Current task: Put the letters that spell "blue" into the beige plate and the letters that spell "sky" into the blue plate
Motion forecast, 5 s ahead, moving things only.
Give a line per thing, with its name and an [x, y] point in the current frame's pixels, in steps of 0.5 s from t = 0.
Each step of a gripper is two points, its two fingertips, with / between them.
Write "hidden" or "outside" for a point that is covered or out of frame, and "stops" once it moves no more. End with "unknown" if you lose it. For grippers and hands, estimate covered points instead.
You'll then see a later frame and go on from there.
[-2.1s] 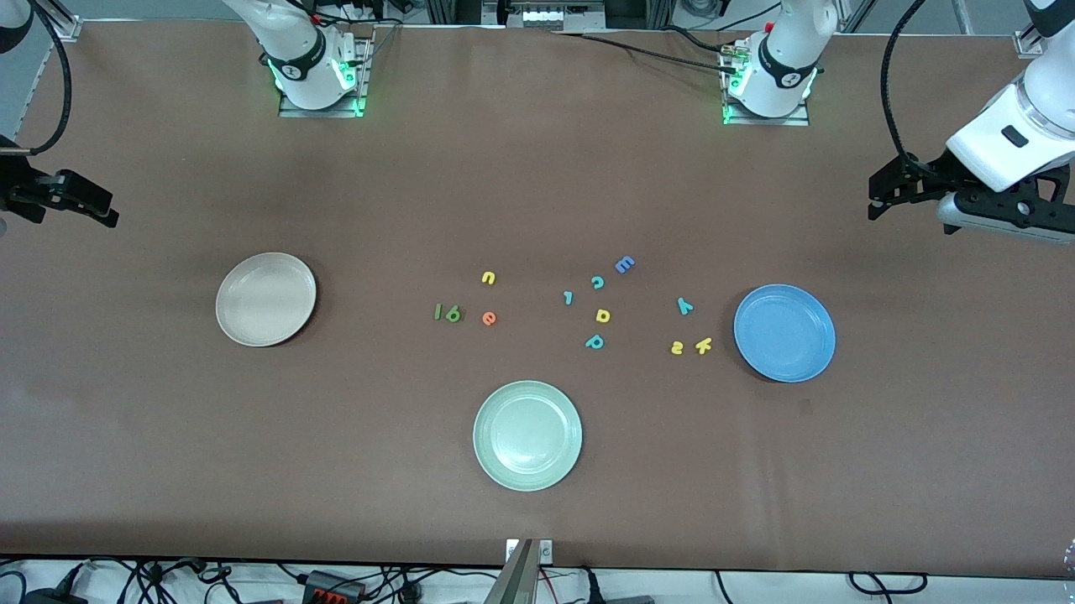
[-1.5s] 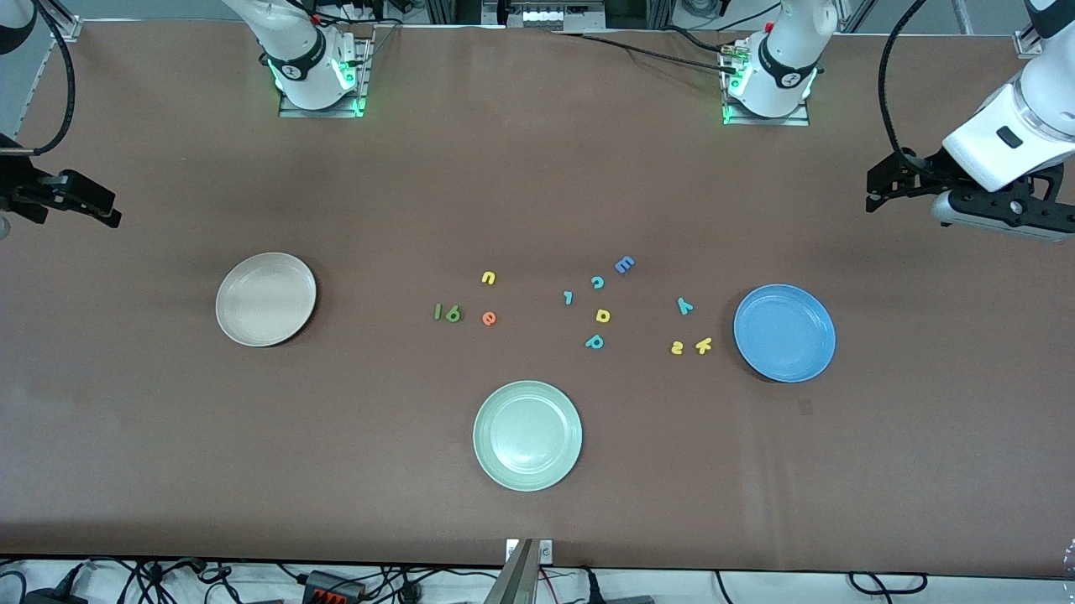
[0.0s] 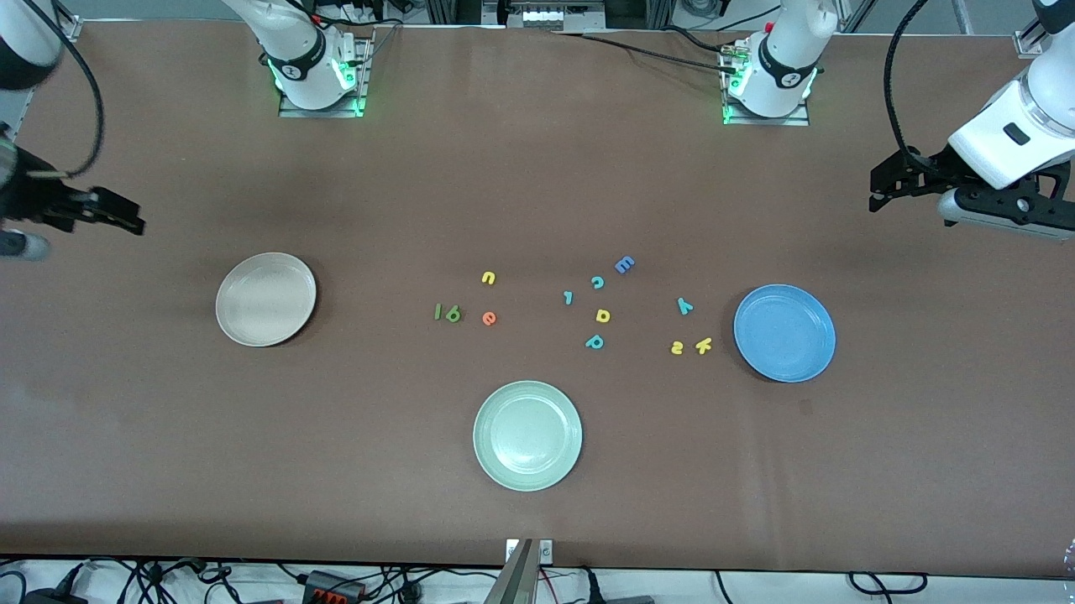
robot's left gripper: [873, 207]/[942, 220] [873, 206]/[941, 220] [868, 204]/[936, 218] [843, 205]/[906, 219] [780, 256]/[834, 272] [712, 299]/[755, 324] [702, 316]/[734, 351] [711, 334]/[727, 363] [704, 335]/[715, 359] [697, 331]/[706, 354] [698, 338]/[702, 348]
robot's right gripper: [75, 227]/[139, 230] [209, 291]/[260, 287] [293, 314]/[340, 302] [343, 314]/[389, 306] [379, 312]/[425, 310] [406, 310]/[447, 314] [411, 310]/[444, 313] [418, 308]/[436, 310] [421, 307]/[438, 309] stops

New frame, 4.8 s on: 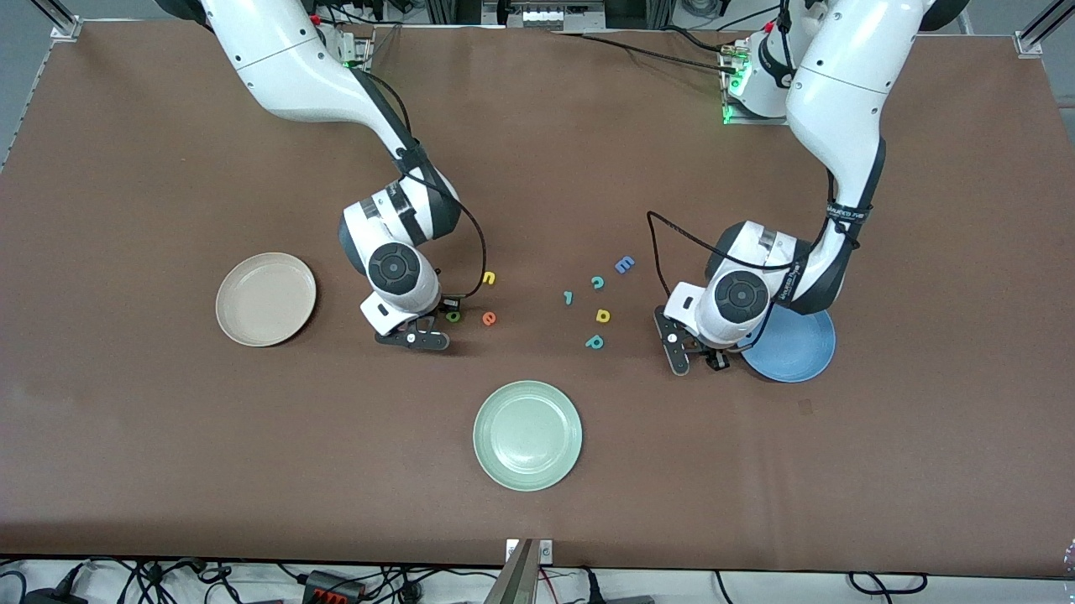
robot's left gripper: [696, 332]/[704, 352] [699, 339]/[703, 349] [755, 324]/[761, 334] [762, 309]/[779, 328] [725, 300]/[767, 325] [690, 320]/[735, 334] [660, 328]/[702, 343] [666, 337]/[687, 345] [665, 342]/[684, 349] [675, 344]/[685, 347] [774, 318]/[785, 321]
robot's right gripper: [425, 308]/[434, 309] [405, 318]/[409, 319] [320, 303]/[324, 304] [275, 281]/[280, 281] [266, 285]/[285, 284] [316, 308]/[362, 299] [392, 317]/[434, 303] [419, 317]/[452, 311] [436, 318]/[467, 315] [440, 317]/[465, 315] [444, 318]/[458, 317]

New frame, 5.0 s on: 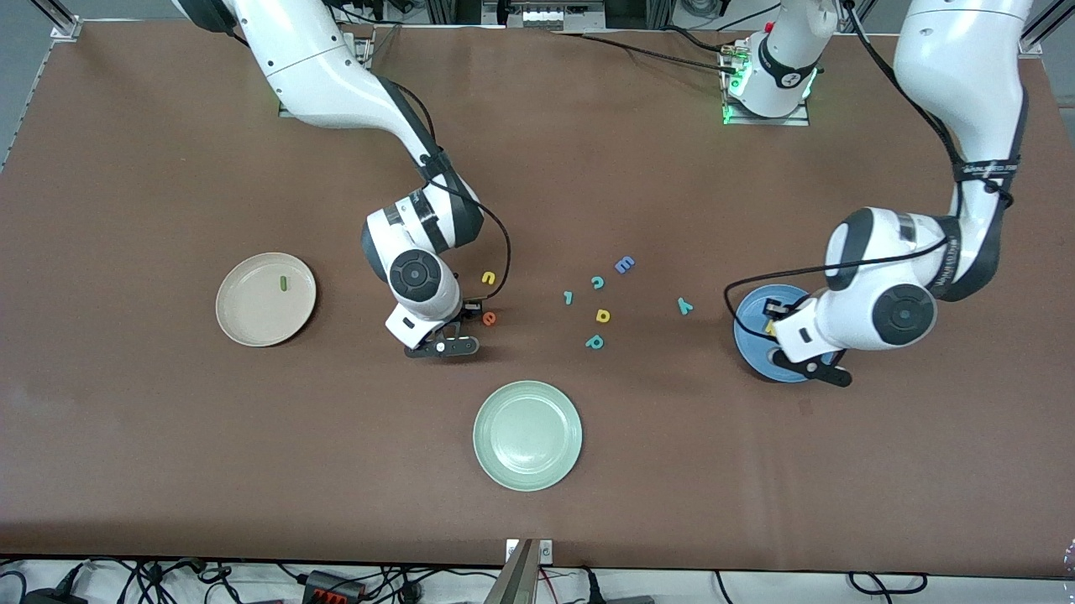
robot's left gripper: [776, 317]/[787, 320] [775, 304]/[790, 308] [744, 299]/[788, 310] [678, 305]/[721, 302] [671, 309]/[709, 304] [680, 310]/[695, 308] [682, 308]/[693, 307] [723, 306]/[736, 306] [758, 316]/[776, 319] [748, 319]/[796, 326] [812, 306]/[873, 311]
robot's right gripper: [444, 319]/[458, 318] [411, 329]/[426, 329] [303, 312]/[318, 310] [261, 289]/[275, 286] [245, 298]/[260, 294] [247, 307]/[293, 294] [366, 316]/[411, 305] [428, 320]/[470, 312] [465, 321]/[498, 310] [470, 323]/[499, 313] [474, 328]/[500, 319]

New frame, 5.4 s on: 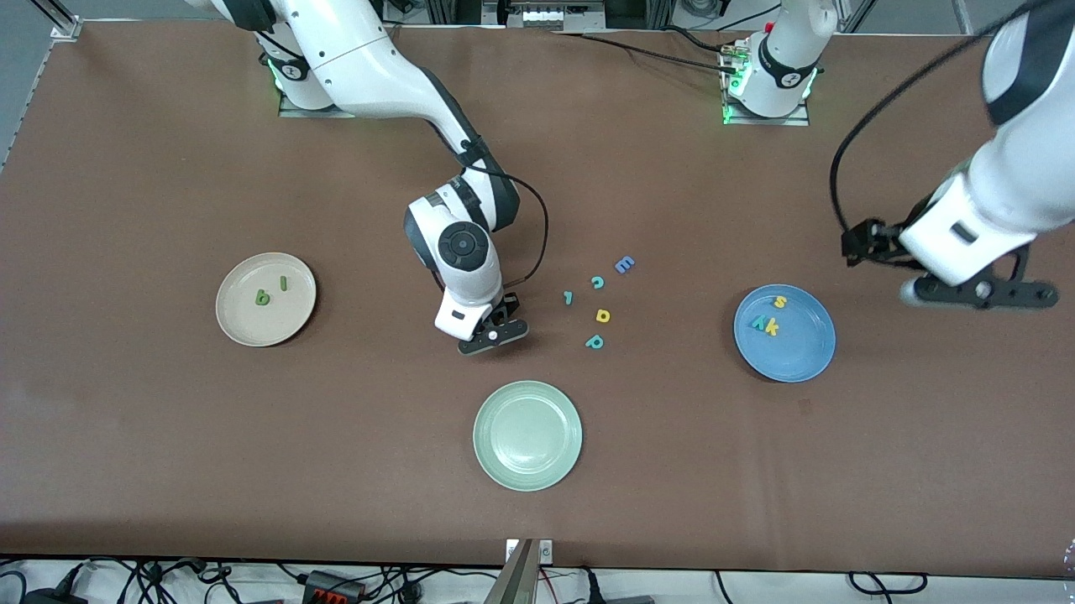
robot's left gripper: [852, 259]/[924, 262] [873, 249]/[943, 250] [894, 249]/[964, 254] [895, 228]/[966, 233] [902, 226]/[973, 231] [906, 226]/[976, 230] [902, 220]/[972, 224] stops
robot's right gripper: [481, 328]/[492, 324] [447, 338]/[459, 336] [321, 323]/[334, 321] [279, 291]/[291, 289] [270, 293]/[297, 287] [309, 305]/[355, 292] [427, 276]/[472, 276] [459, 275]/[501, 282] [471, 275]/[504, 280] [477, 277]/[498, 280] [479, 278]/[495, 281]

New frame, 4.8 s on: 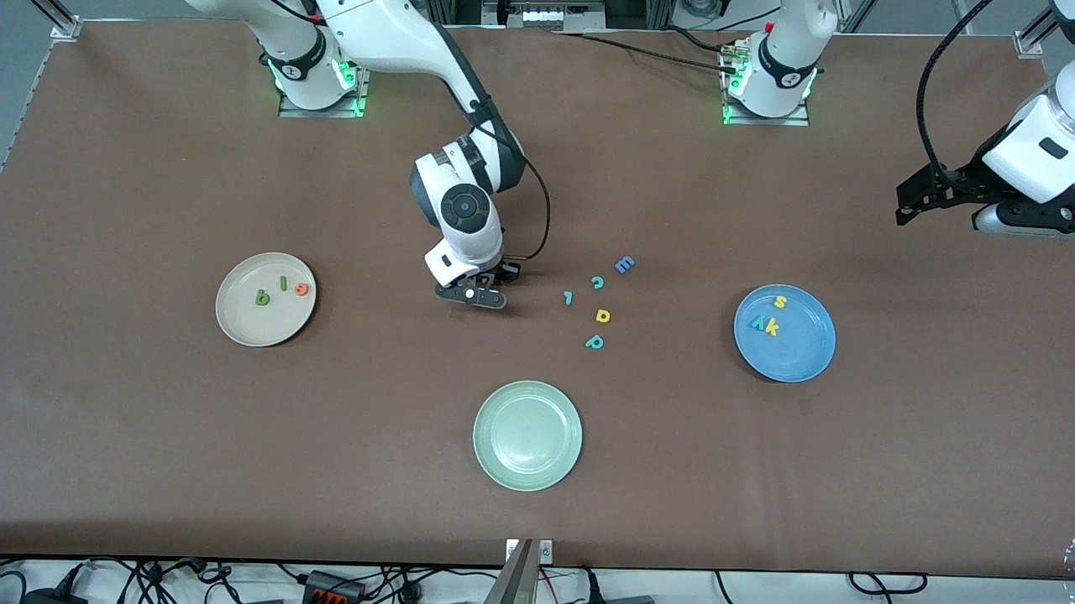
robot's right gripper: [478, 277]/[497, 281] [482, 281]/[493, 283] [432, 296]/[444, 298] [310, 305]/[323, 305] [256, 287]/[268, 286] [244, 293]/[278, 288] [225, 300]/[270, 293] [230, 307]/[275, 307] [144, 289]/[202, 292] [33, 261]/[96, 271] [28, 248]/[93, 255]

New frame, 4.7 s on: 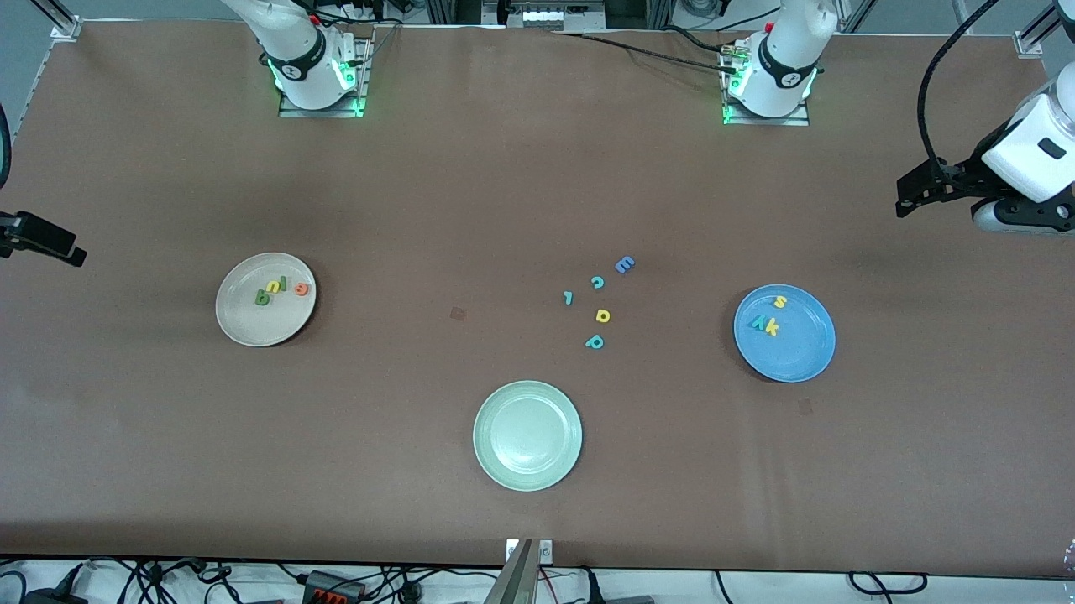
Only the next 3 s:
robot's right gripper: [16, 252]/[82, 260] [39, 247]/[102, 254] [44, 225]/[108, 231] [42, 218]/[106, 224] [44, 217]/[109, 223] [54, 219]/[120, 223] [54, 219]/[120, 223]

